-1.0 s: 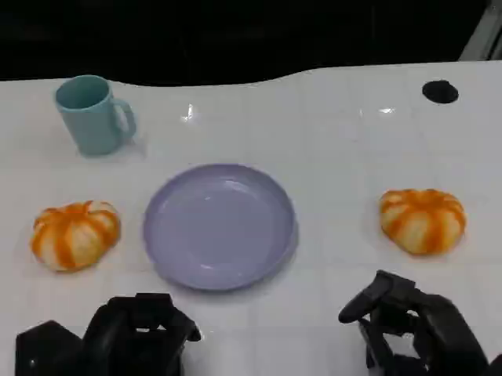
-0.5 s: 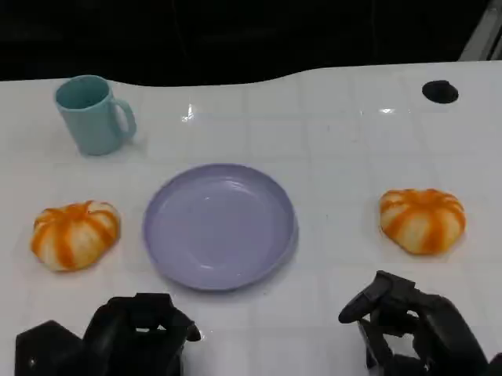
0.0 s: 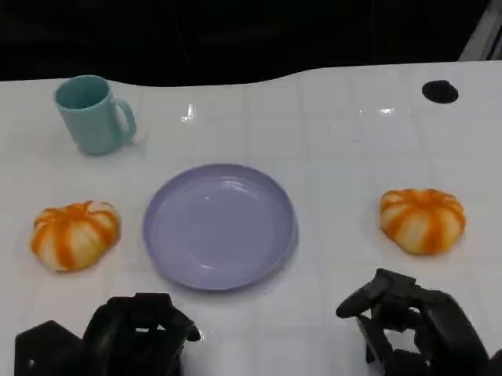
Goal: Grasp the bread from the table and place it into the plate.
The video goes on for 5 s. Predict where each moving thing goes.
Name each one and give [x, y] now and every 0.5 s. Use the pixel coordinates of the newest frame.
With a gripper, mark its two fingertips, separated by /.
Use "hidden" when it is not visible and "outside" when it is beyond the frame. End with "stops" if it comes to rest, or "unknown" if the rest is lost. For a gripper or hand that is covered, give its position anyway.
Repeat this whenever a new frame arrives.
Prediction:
round orange-striped bread: [423, 221] [423, 221] [423, 221] [423, 221] [423, 221] [422, 220] [421, 218] [410, 215] [352, 202] [294, 190] [261, 201]
right gripper: [359, 316]/[337, 314] [360, 295]/[343, 245] [387, 288]/[371, 207] [402, 266]/[386, 184] [407, 262]/[391, 186] [411, 258]/[399, 194] [409, 250]/[397, 205] [399, 250]/[389, 207] [346, 239]/[332, 198] [292, 229]/[275, 189] [260, 230]/[239, 184]

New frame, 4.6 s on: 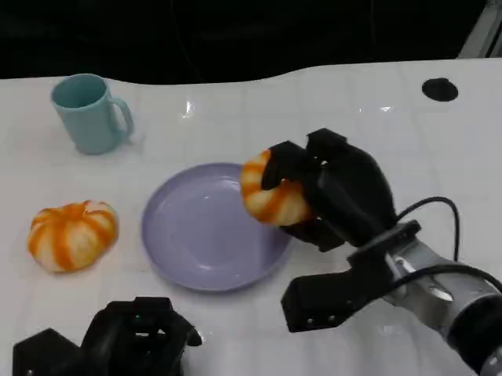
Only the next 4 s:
round orange-striped bread: [282, 188] [256, 205] [229, 221] [214, 232] stops
right gripper: [281, 226]/[264, 187] [255, 231]/[233, 183] [228, 235]/[202, 179] [220, 244]/[191, 181] [238, 262]/[210, 190] [292, 268]/[267, 234] [342, 281]/[319, 278] [366, 311]/[346, 312] [368, 316]/[348, 316]

